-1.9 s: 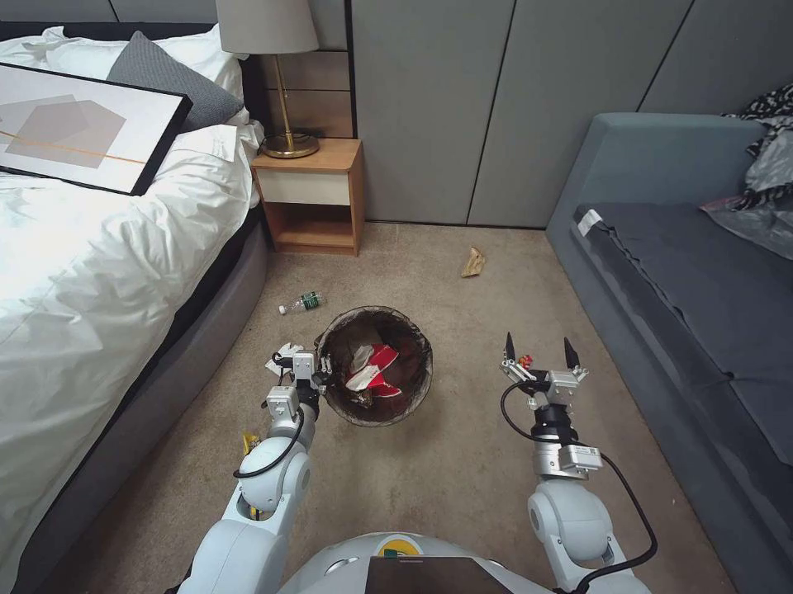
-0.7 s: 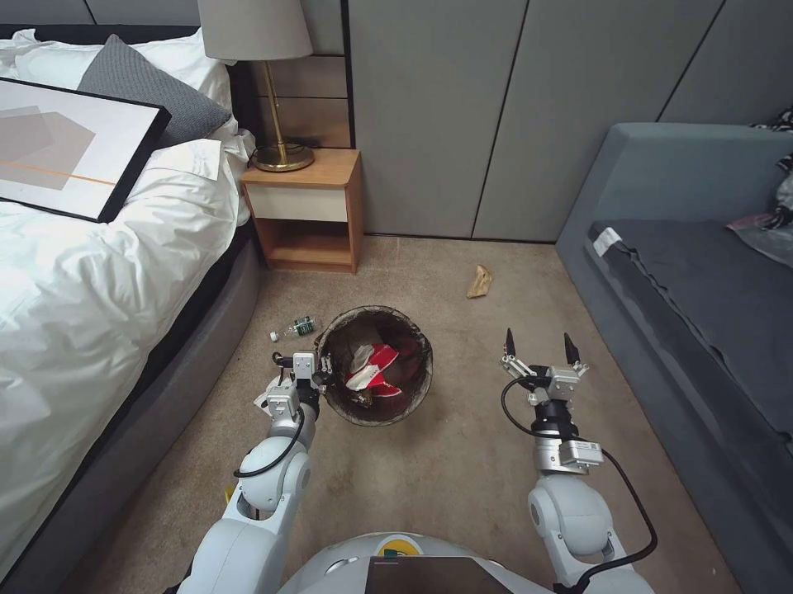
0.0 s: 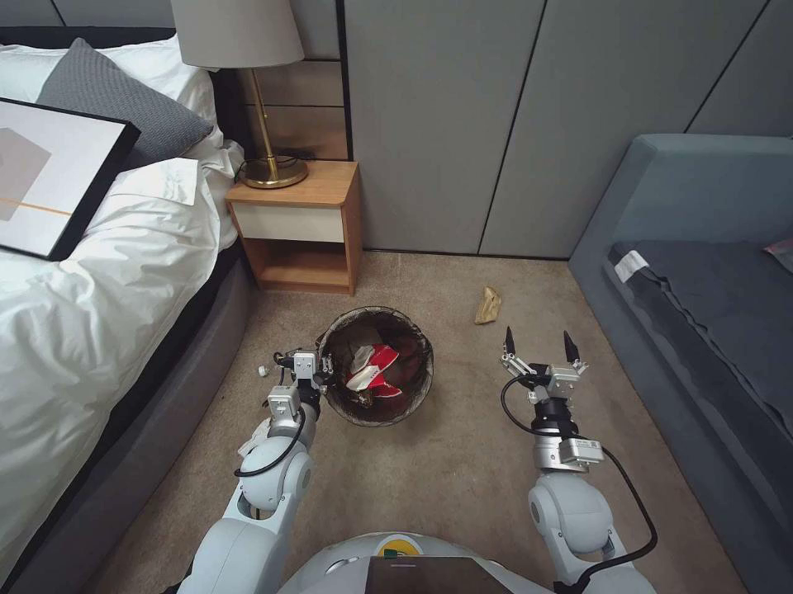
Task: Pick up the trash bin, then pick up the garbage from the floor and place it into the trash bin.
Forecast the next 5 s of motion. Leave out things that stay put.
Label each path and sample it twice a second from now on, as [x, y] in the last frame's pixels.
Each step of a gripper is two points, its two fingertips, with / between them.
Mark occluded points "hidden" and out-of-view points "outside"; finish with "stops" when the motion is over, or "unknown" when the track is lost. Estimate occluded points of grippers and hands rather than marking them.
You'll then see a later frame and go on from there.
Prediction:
brown paper bag: [488, 306] [492, 318] [496, 330] [499, 343] stops
robot's right gripper: [564, 333]/[510, 328] [564, 332]/[510, 328] [565, 329]/[510, 326] [582, 342]/[523, 337] [607, 380]/[545, 373] [615, 420]/[551, 410] [617, 444]/[553, 433] [624, 465]/[559, 452] [626, 502]/[563, 491] [631, 528]/[570, 517] [633, 534]/[575, 521]

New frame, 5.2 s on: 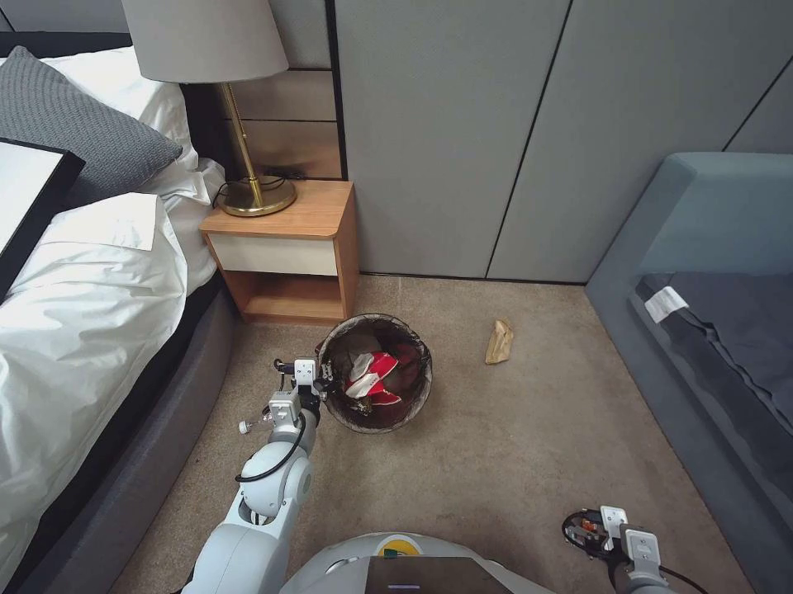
round trash bin with dark liner: [374, 372] [373, 372] [373, 374] [373, 375] [373, 375] [373, 375] [373, 375] [373, 376] [373, 376] [378, 380] [405, 394]
small red wrapper: [589, 525] [589, 525] [589, 525] [589, 525] [587, 520] [586, 516] [583, 507] [575, 474] [567, 441] [530, 359] [454, 318]
robot's left gripper: [331, 348]/[331, 348] [330, 348]/[330, 348] [330, 349]/[330, 349] [330, 350]/[330, 350] [330, 351]/[330, 351] [330, 350]/[330, 350] [330, 350]/[330, 350] [330, 349]/[330, 349] [330, 350]/[330, 350] [337, 356]/[337, 356] [365, 365]/[365, 365]
robot's right gripper: [631, 537]/[573, 524] [632, 538]/[575, 525] [628, 536]/[573, 523] [618, 535]/[576, 525] [599, 538]/[588, 535] [592, 529]/[591, 529] [592, 526]/[592, 526] [592, 522]/[591, 522] [572, 474]/[572, 474] [526, 362]/[525, 362] [454, 329]/[454, 329]

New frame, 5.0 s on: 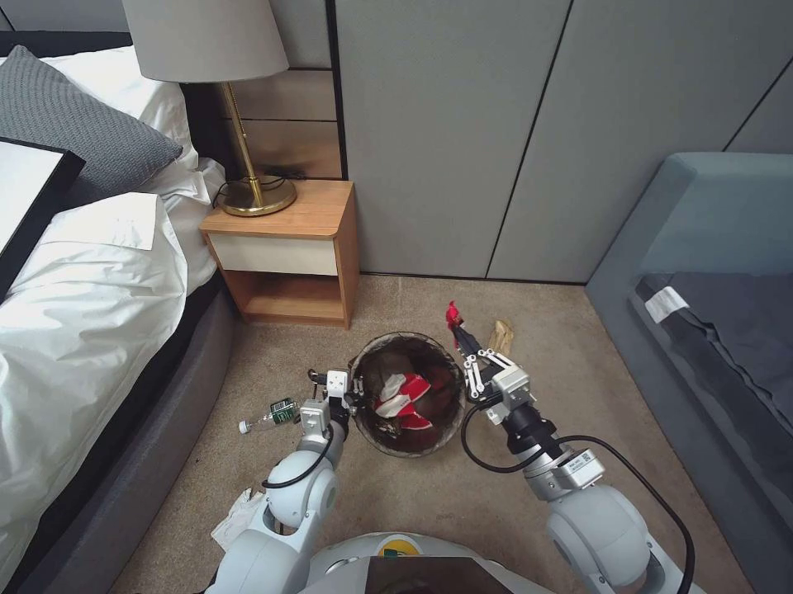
round trash bin with dark liner: [405, 394] [425, 402] [429, 402] [430, 401] [428, 401] [405, 391] [397, 387] stops
small red wrapper: [454, 318] [429, 333] [410, 362] [404, 385] hidden hidden hidden hidden hidden hidden hidden
brown paper bag: [499, 343] [499, 343] [499, 343] [499, 343] [499, 343] [499, 343] [499, 343] [499, 343] [505, 360] [515, 390] [523, 413]
robot's left gripper: [365, 365]/[365, 365] [382, 371]/[382, 371] [385, 371]/[385, 371] [385, 370]/[385, 370] [384, 370]/[384, 370] [361, 362]/[361, 362] [349, 357]/[350, 357] stops
robot's right gripper: [454, 329]/[454, 329] [430, 344]/[430, 345] [411, 370]/[411, 370] [415, 371]/[402, 380] [431, 364]/[394, 390] [518, 327]/[460, 334] [550, 352]/[493, 350] [558, 356]/[501, 352] [559, 354]/[505, 351] [558, 353]/[504, 350] [555, 349]/[499, 348]

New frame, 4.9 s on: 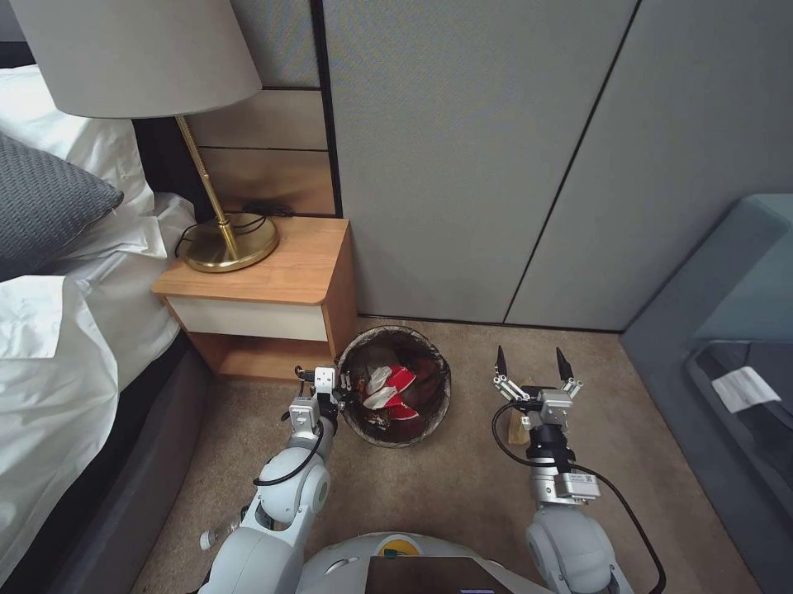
brown paper bag: [523, 413] [524, 413] [524, 413] [524, 413] [524, 413] [524, 413] [524, 413] [519, 409] [514, 404] [492, 371] [456, 318]
robot's right gripper: [556, 350]/[501, 348] [556, 349]/[499, 348] [550, 397]/[499, 392] [533, 419]/[489, 412] [534, 414]/[493, 406] [541, 420]/[501, 412] [537, 421]/[506, 414] [526, 418]/[518, 417] [523, 417]/[523, 417] [526, 385]/[526, 385] [481, 319]/[481, 319]

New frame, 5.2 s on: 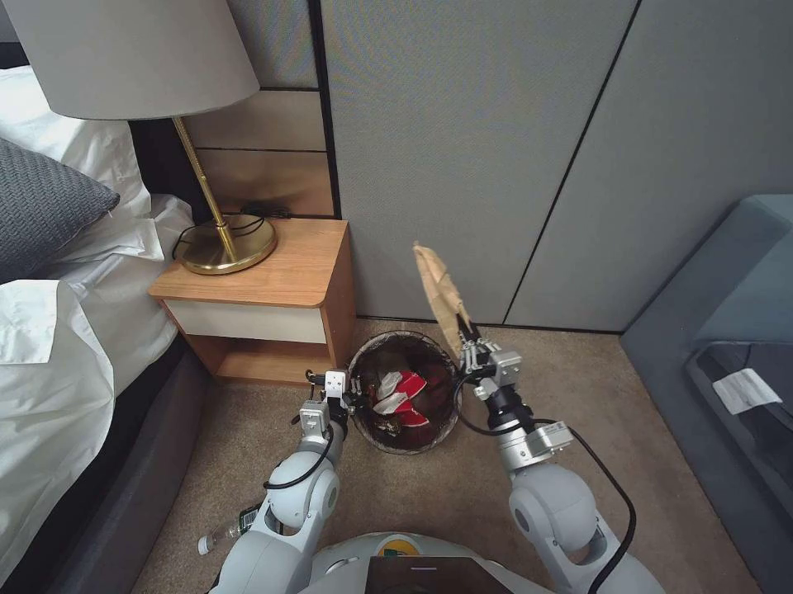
round trash bin with dark liner: [404, 392] [408, 394] [409, 392] [410, 392] [411, 392] [410, 392] [410, 396] [406, 404] [398, 406] [389, 405] [379, 403]
brown paper bag: [442, 297] [403, 327] [394, 344] [393, 351] [395, 358] [400, 381] [401, 392] [398, 399] [390, 401] [380, 398] [370, 396]
robot's left gripper: [361, 364]/[361, 364] [363, 365]/[363, 365] [365, 364]/[365, 364] [365, 364]/[365, 364] [366, 365]/[366, 365] [366, 366]/[366, 366] [365, 366]/[365, 366] [365, 371]/[365, 371] [361, 377]/[361, 377] [335, 361]/[336, 361] [329, 372]/[329, 372]
robot's right gripper: [456, 318]/[456, 319] [419, 346]/[419, 346] [411, 361]/[411, 361] [410, 370]/[409, 370] [422, 367]/[400, 376] [435, 365]/[393, 382] [439, 363]/[395, 381] [448, 354]/[403, 373] [514, 319]/[460, 322] [569, 352]/[512, 346] [568, 358]/[511, 352]

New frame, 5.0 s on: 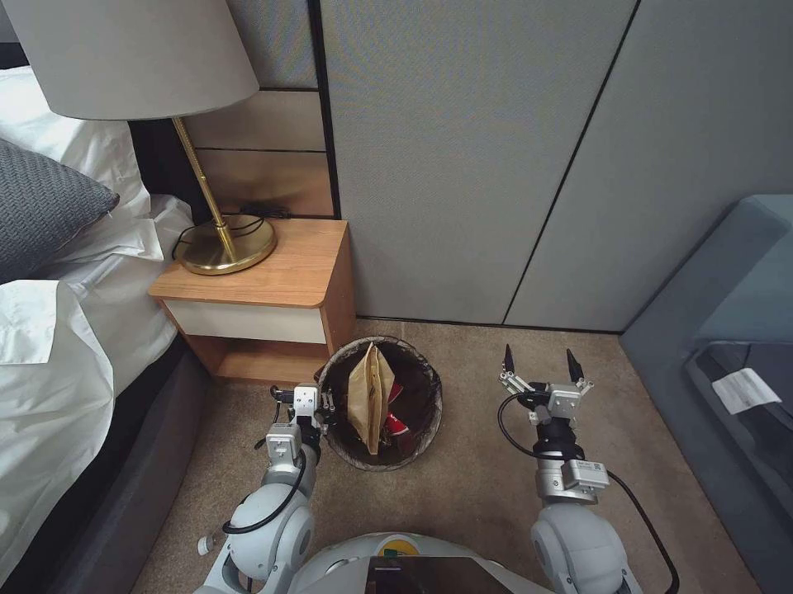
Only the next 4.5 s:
round trash bin with dark liner: [379, 403] [382, 408] [384, 410] [386, 411] [387, 410] [390, 412] [393, 414] [396, 417] [396, 420] [394, 424]
brown paper bag: [370, 396] [373, 400] [375, 403] [376, 403] [378, 403] [381, 405] [385, 407] [388, 410] [388, 414] [387, 417]
robot's left gripper: [329, 372]/[329, 372] [331, 376]/[331, 376] [335, 380]/[336, 380] [339, 381]/[339, 381] [339, 381]/[339, 381] [340, 380]/[340, 380] [340, 381]/[340, 381] [345, 384]/[345, 384] [346, 386]/[348, 386] [345, 391]/[347, 391]
robot's right gripper: [568, 358]/[511, 352] [566, 351]/[509, 346] [563, 347]/[506, 342] [560, 347]/[504, 342] stops

